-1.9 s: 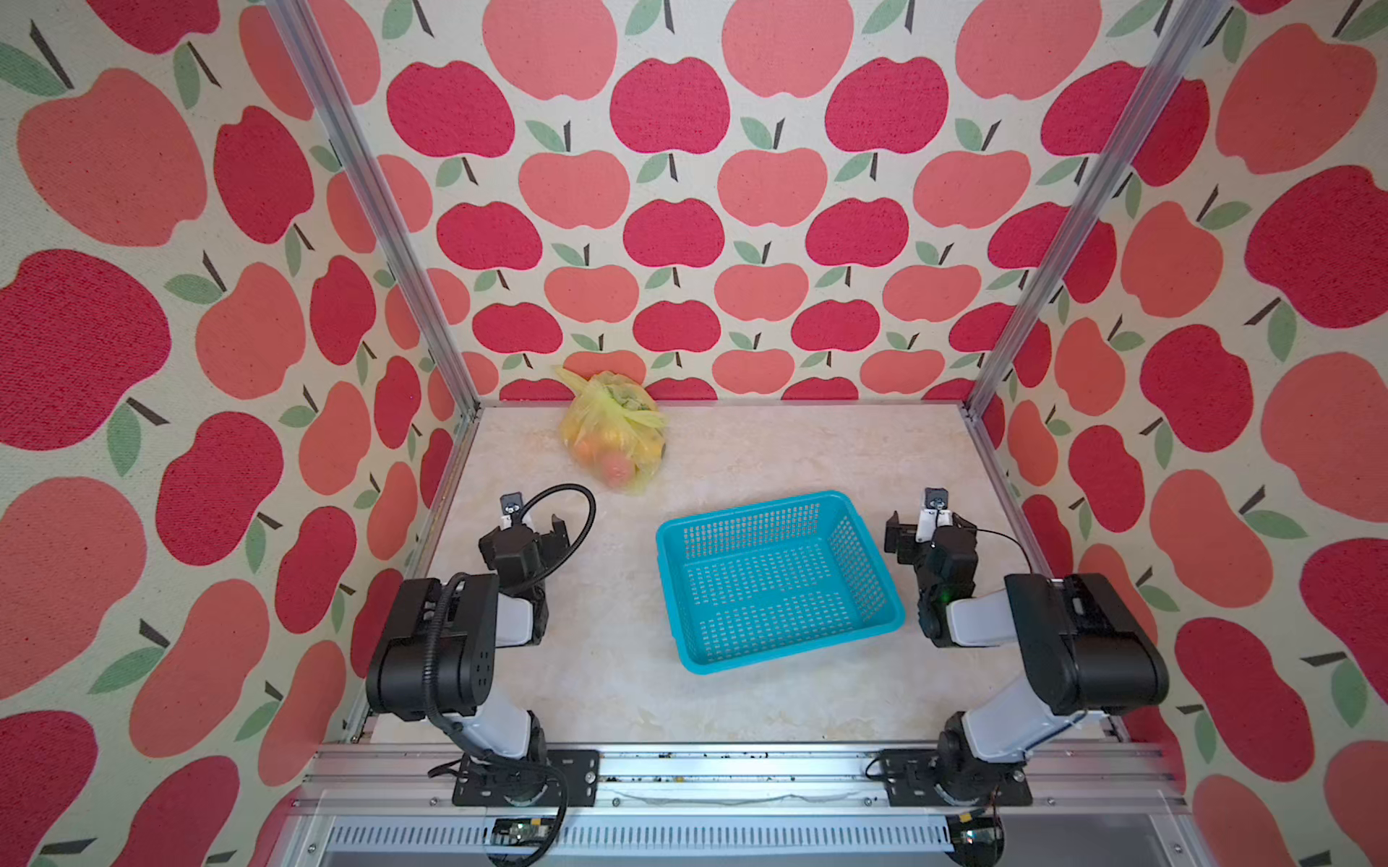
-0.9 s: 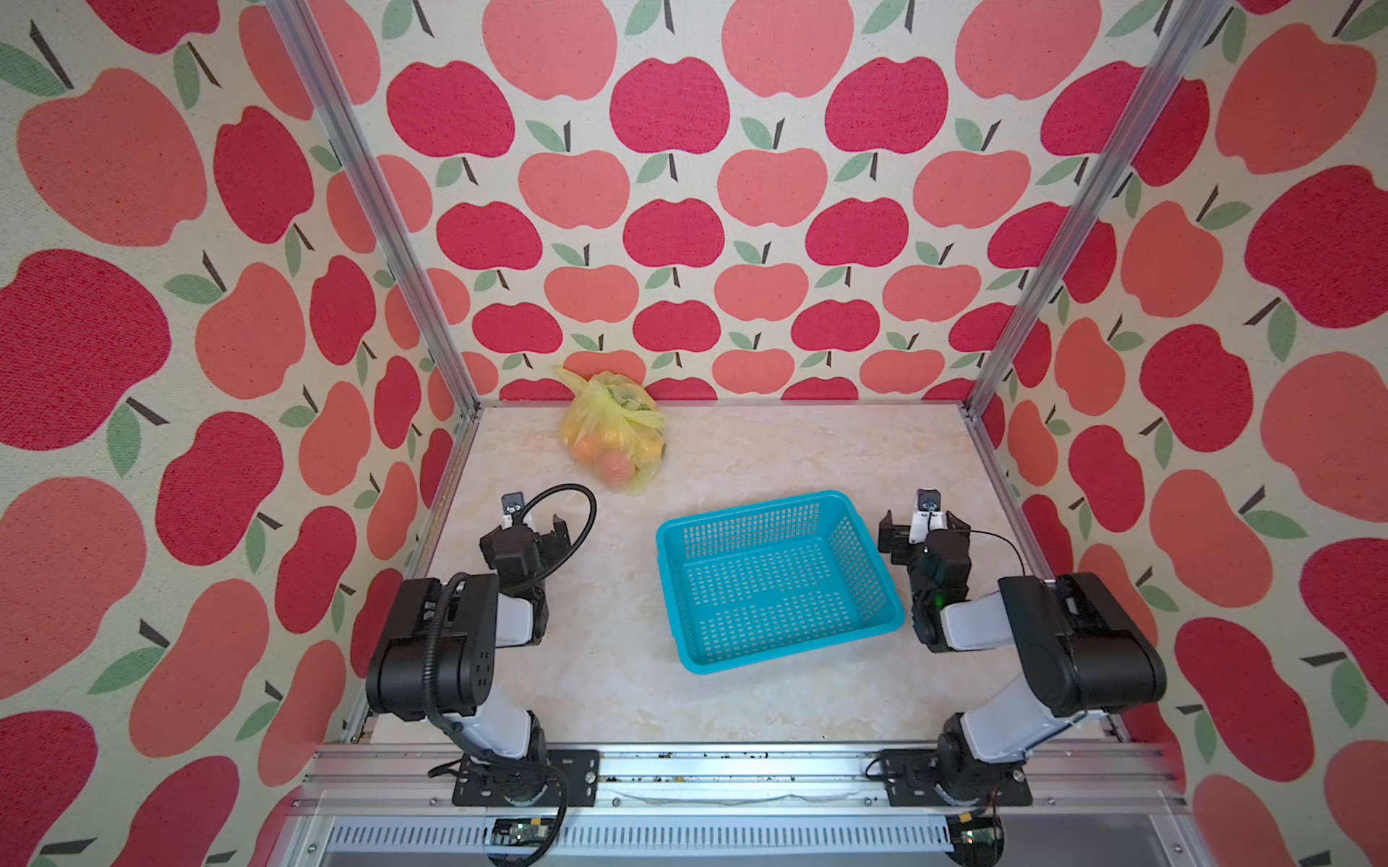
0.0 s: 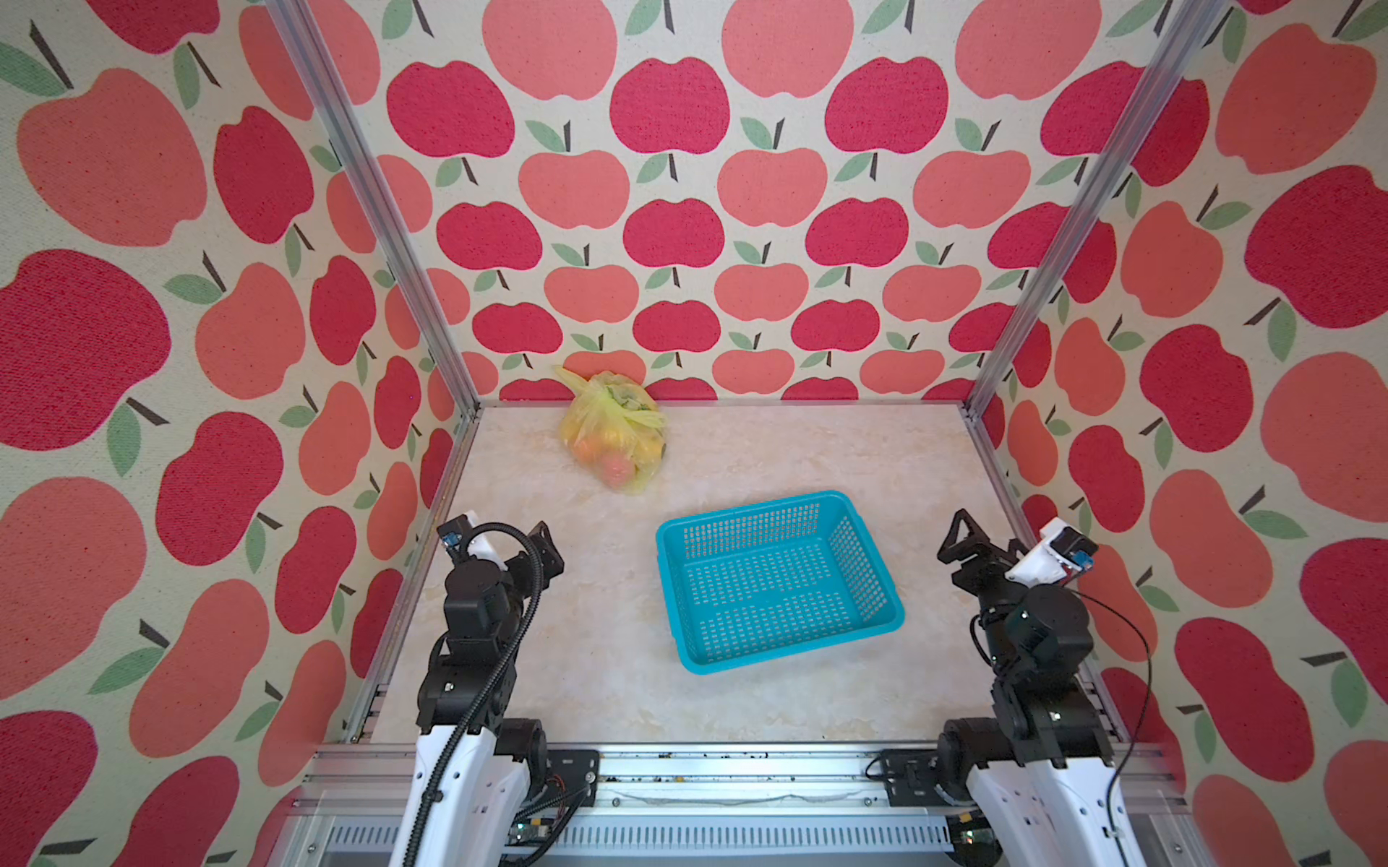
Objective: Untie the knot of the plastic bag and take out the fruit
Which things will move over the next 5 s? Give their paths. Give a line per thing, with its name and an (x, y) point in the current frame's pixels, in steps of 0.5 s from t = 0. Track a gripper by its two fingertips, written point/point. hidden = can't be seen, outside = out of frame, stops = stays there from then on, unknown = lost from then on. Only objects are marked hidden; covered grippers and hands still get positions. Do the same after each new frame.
teal plastic basket: (776, 579) (776, 579) (789, 545) (818, 517) (804, 509) (778, 493) (752, 474) (746, 470) (746, 470) (746, 470) (787, 494)
yellow plastic bag: (612, 429) (612, 429) (612, 429) (612, 429) (612, 429) (612, 429) (612, 429) (612, 431) (612, 436) (625, 520) (653, 540)
orange fruit: (614, 466) (614, 466) (614, 466) (614, 466) (614, 466) (614, 466) (614, 466) (614, 466) (614, 473) (627, 555) (664, 572)
robot's left gripper: (491, 551)/(545, 525) (591, 572)/(641, 566) (592, 573)/(643, 565) (577, 565)/(626, 551) (576, 563)/(624, 548) (575, 557)/(622, 540) (555, 469)/(598, 447) (581, 432)/(621, 420) (608, 448)/(609, 448) (611, 514)/(612, 513) (638, 525)/(639, 525)
robot's right gripper: (958, 512)/(1008, 540) (848, 545)/(900, 557) (865, 551)/(881, 555) (910, 551)/(919, 557) (862, 557)/(887, 576) (807, 556)/(833, 573) (751, 534)/(780, 547) (799, 495)/(843, 506) (818, 483)/(862, 492) (824, 492)/(856, 498) (880, 537)/(900, 545)

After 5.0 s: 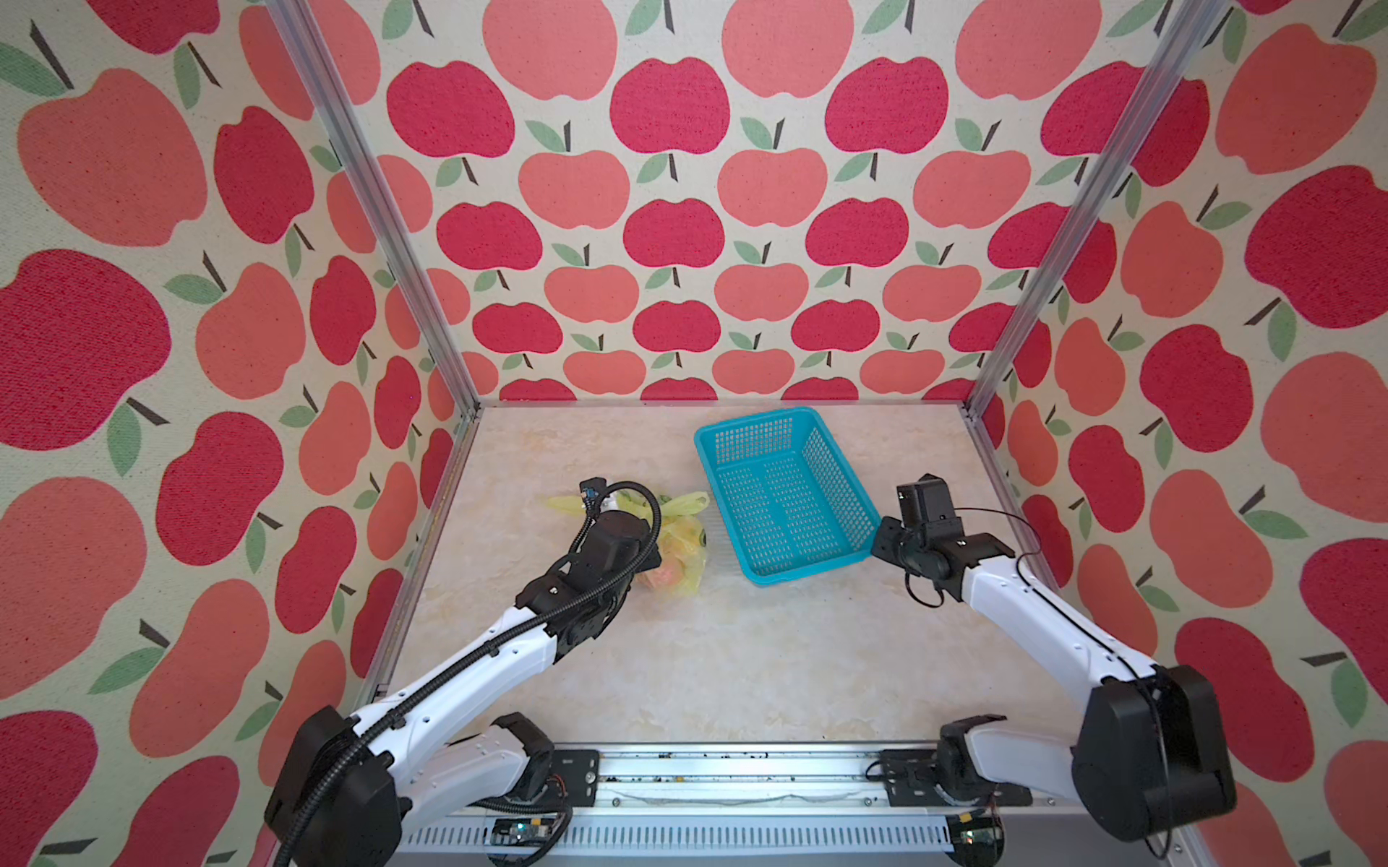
yellow plastic bag: (653, 540) (658, 535) (652, 532) (647, 531) (657, 542) (665, 557) (666, 563) (662, 564) (657, 570) (657, 577) (657, 583)
orange fruit: (664, 572) (673, 570) (658, 563) (646, 558) (655, 568) (658, 586) (657, 593) (657, 594) (662, 598) (668, 603) (679, 605)
yellow-orange long fruit: hidden hidden hidden (611, 551) (624, 566) (629, 588) (627, 595) (625, 596) (622, 605) (638, 616) (644, 620)
robot's left gripper: (638, 525)/(639, 525) (661, 523)/(682, 517) (530, 500)/(581, 473) (520, 548)/(568, 520) (547, 547)/(589, 528) (596, 545)/(645, 538) (629, 539)/(673, 533) (659, 535)/(666, 533) (618, 532)/(619, 531) (570, 547)/(571, 547) (554, 567)/(555, 566)
robot's right gripper: (880, 537)/(900, 545) (899, 551)/(933, 565) (716, 545)/(755, 528) (654, 533)/(685, 518) (692, 548)/(693, 547) (700, 593)/(701, 592) (690, 595)/(691, 594) (689, 594)/(690, 594) (701, 593)/(702, 592) (736, 582)/(737, 581) (761, 586)/(762, 586)

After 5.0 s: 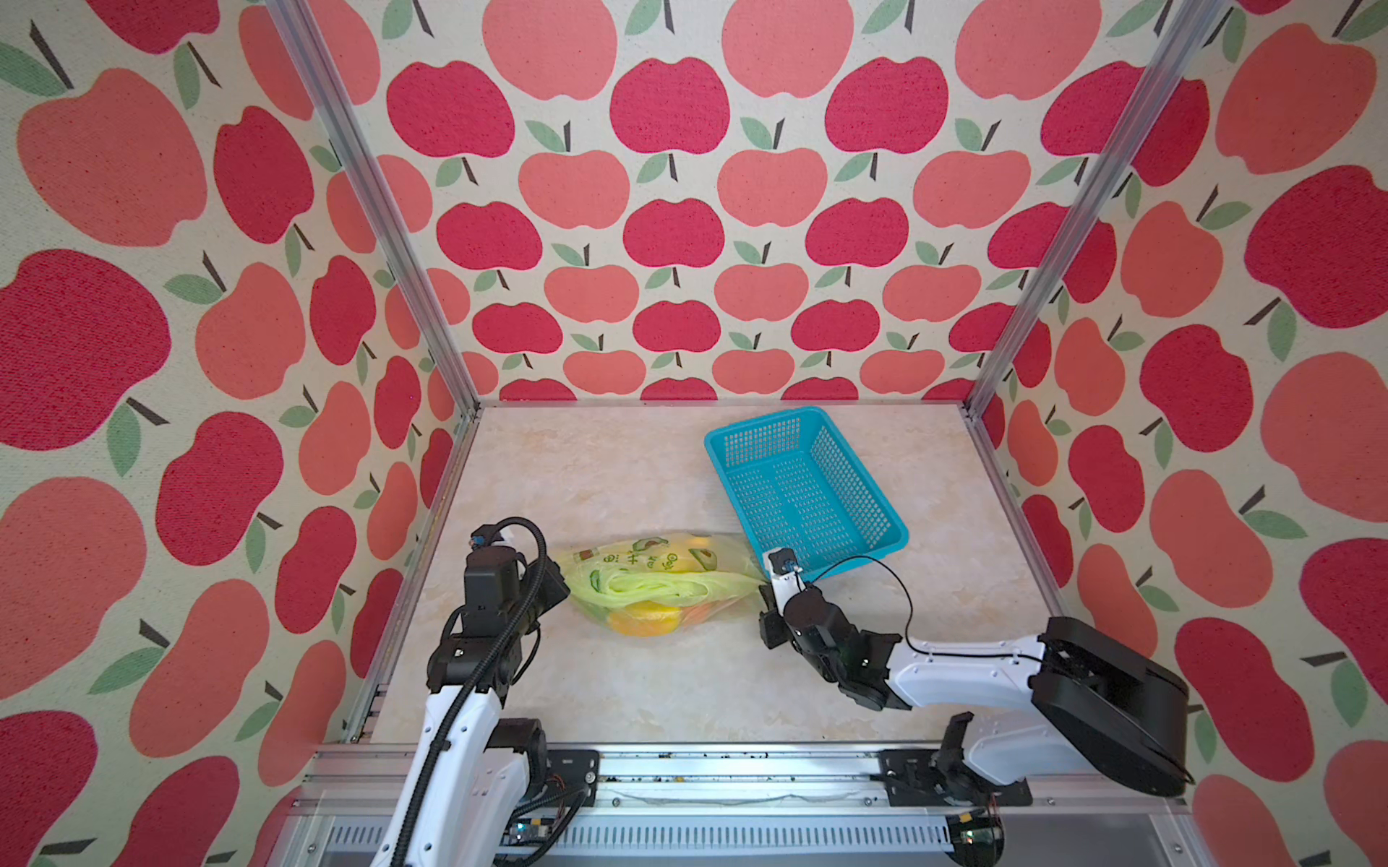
yellow plastic bag: (657, 583) (655, 583) (653, 583) (649, 585) (650, 585) (651, 585) (665, 566) (672, 545) (669, 537) stops
orange fruit: (679, 605) (683, 605) (683, 605) (685, 605) (684, 605) (683, 605) (690, 590) (698, 575) (702, 570) (701, 568) (690, 564)
yellow-orange long fruit: (644, 620) (646, 622) (646, 622) (651, 620) (652, 620) (653, 620) (655, 608) (661, 593) hidden (666, 583) (656, 586)
robot's left gripper: (554, 567)/(555, 566) (557, 572)/(558, 572) (558, 568)/(559, 567) (553, 567)/(554, 566) (538, 577)/(563, 554) (548, 579)/(602, 559) (557, 586)/(615, 571) (594, 584)/(651, 578) (645, 586)/(704, 589) (620, 547)/(645, 540) (587, 492)/(589, 491)
robot's right gripper: (761, 586)/(762, 586) (750, 591)/(770, 580) (682, 581)/(721, 550) (748, 565)/(749, 564) (736, 573)/(767, 557) (697, 553)/(743, 523) (703, 497)/(704, 496) (755, 444)/(756, 444) (757, 447)/(758, 447) (757, 451)/(758, 451) (768, 470)/(769, 470)

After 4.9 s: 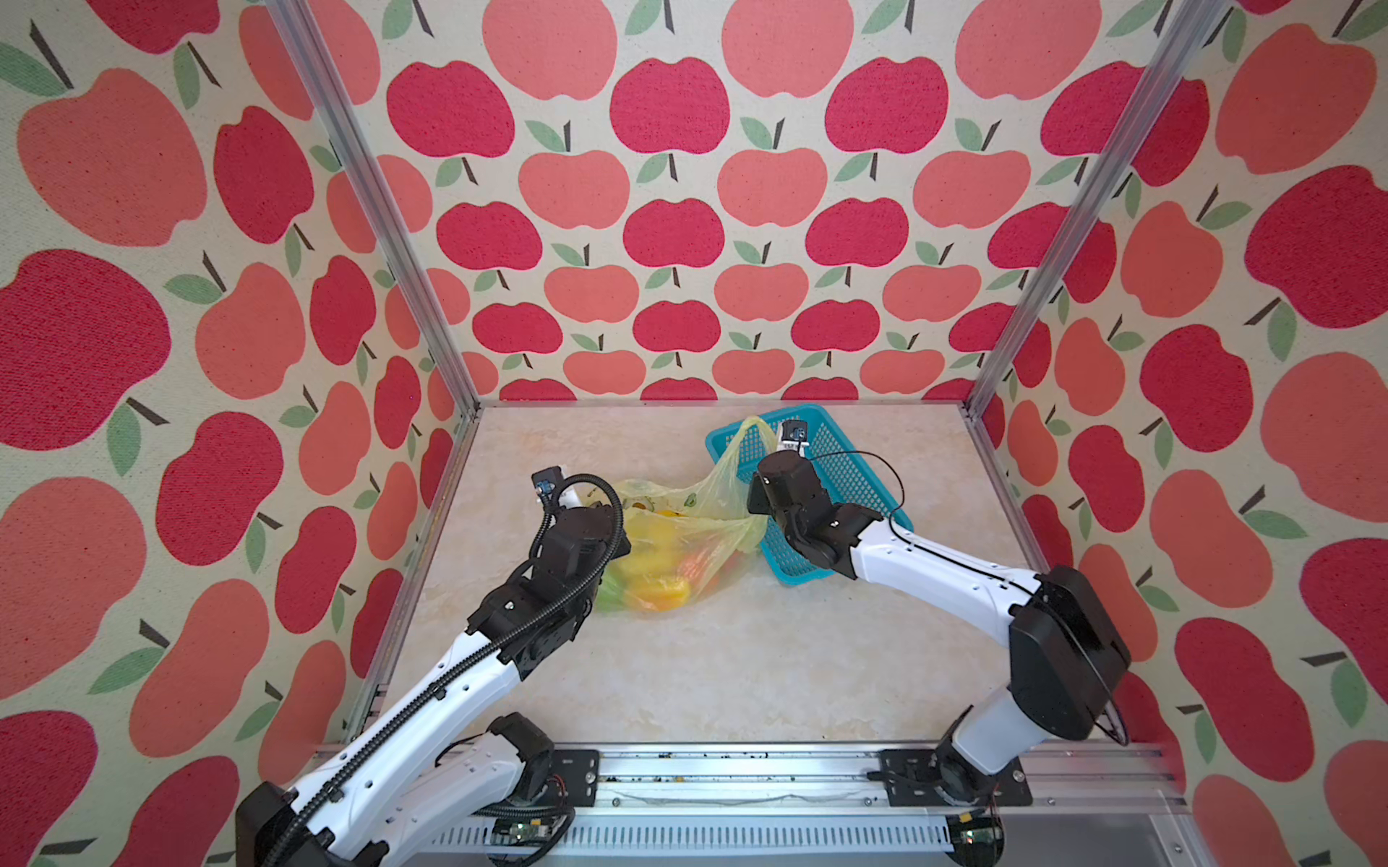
yellow plastic bag: (666, 540) (648, 512) (636, 506) (635, 506) (638, 513) (630, 516) (640, 520) (654, 526) stops
yellow oblong mango: (648, 559) (627, 535) (627, 516) (628, 514) (629, 527) (630, 529) (634, 533) stops
orange fruit: (692, 568) (683, 551) (671, 518) (666, 507) (670, 517) (671, 511) (678, 515) (687, 526) stops
yellow-orange long fruit: (659, 590) (644, 570) (640, 547) (641, 540) (645, 551) (643, 554) (648, 558) stops
robot's left gripper: (598, 506)/(600, 505) (555, 428)/(557, 428) (522, 380)/(523, 379) (613, 527)/(614, 527) (606, 577)/(607, 577) (597, 583)/(599, 583) (552, 565)/(598, 560) (542, 480)/(613, 484) (600, 488)/(653, 510) (612, 476)/(664, 501) (648, 474)/(683, 516)
robot's right gripper: (768, 470)/(769, 471) (752, 445)/(753, 445) (704, 393)/(705, 393) (670, 496)/(703, 481) (673, 497)/(727, 464) (675, 475)/(708, 449) (728, 474)/(729, 473) (736, 488)/(738, 487) stops

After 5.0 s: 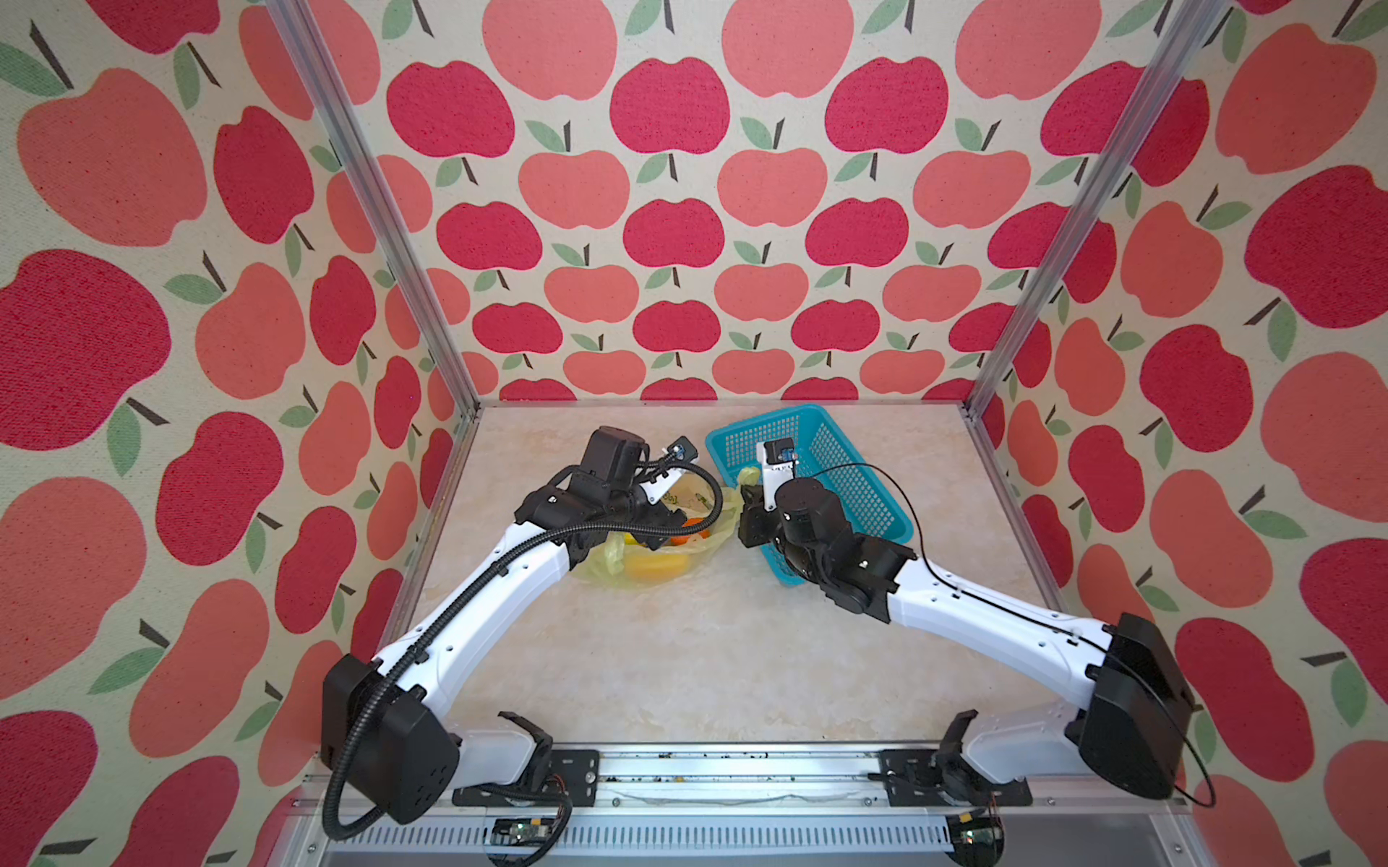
robot's left gripper: (648, 474)/(683, 516) (649, 501)/(662, 518) (654, 462)/(655, 463) (659, 402)/(661, 403) (661, 384)/(662, 386) (665, 469)/(666, 470) (655, 534)/(656, 535) (645, 545)/(648, 546) (610, 543)/(636, 556) (604, 424)/(606, 424) (623, 464)/(624, 464)
robot's right gripper: (742, 489)/(744, 488) (740, 492)/(741, 492) (738, 500)/(756, 496) (737, 505)/(791, 489) (699, 510)/(753, 484) (726, 525)/(768, 505) (716, 572)/(764, 532) (729, 529)/(735, 525) (759, 524)/(761, 523) (747, 473)/(748, 473) (745, 471)/(749, 470)

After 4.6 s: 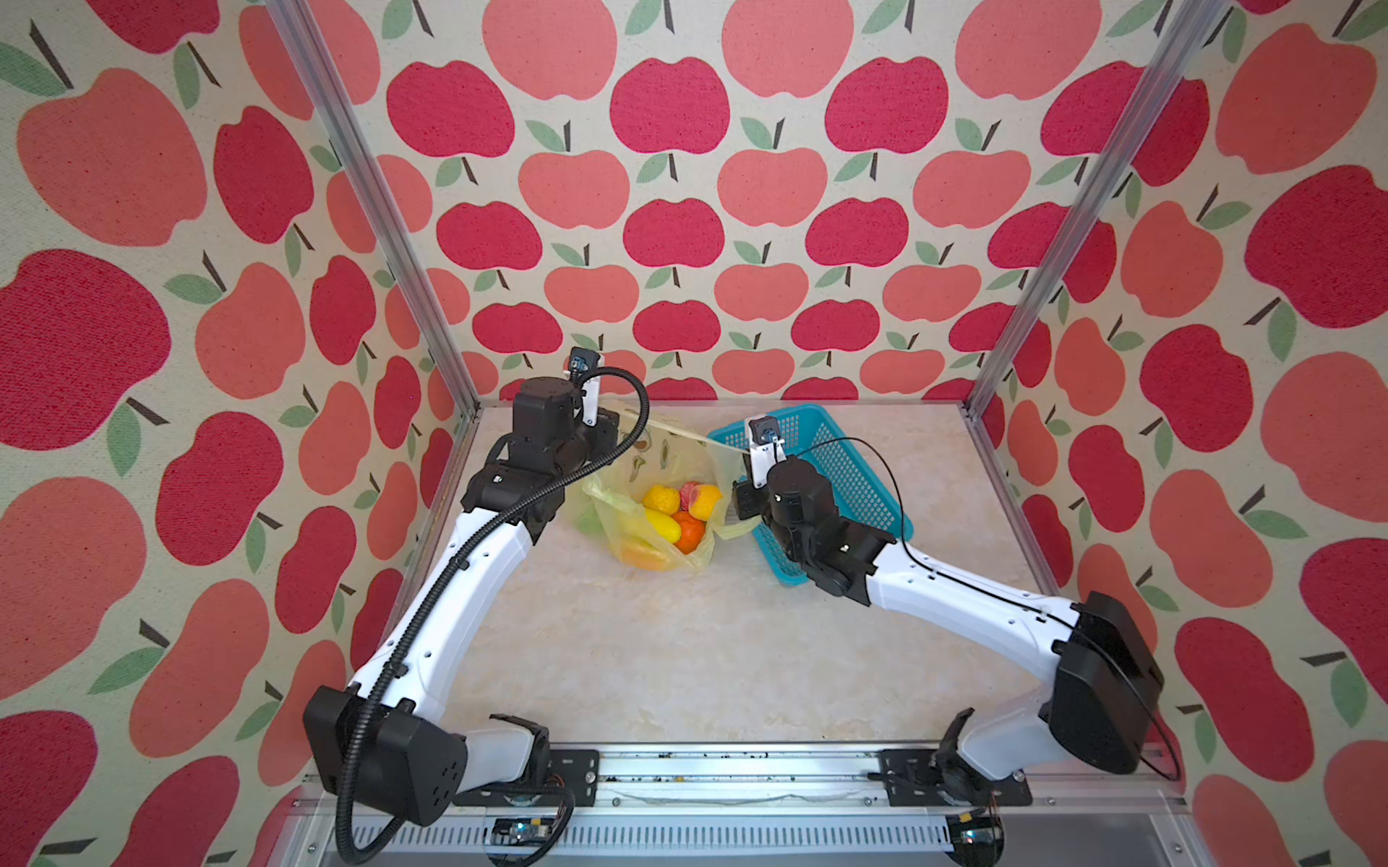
yellow plastic bag: (655, 494) (649, 510) (642, 525) stops
yellow oblong mango: (657, 525) (652, 533) (646, 541) (644, 543) (643, 539) (640, 547) (640, 548) (640, 551) (640, 553) (647, 553) (669, 556)
robot's left gripper: (601, 408)/(602, 409) (635, 492)/(637, 492) (612, 561)/(614, 561) (598, 549)/(600, 549) (600, 516)/(602, 516) (606, 539)/(608, 540) stops
robot's right gripper: (745, 454)/(746, 453) (745, 491)/(756, 487) (717, 562)/(753, 529) (679, 570)/(688, 559) (658, 539)/(680, 518) (637, 619)/(672, 573) (655, 592)/(676, 565) (661, 557)/(685, 534) (637, 555)/(674, 521) (639, 555)/(652, 542) (656, 566)/(667, 553)

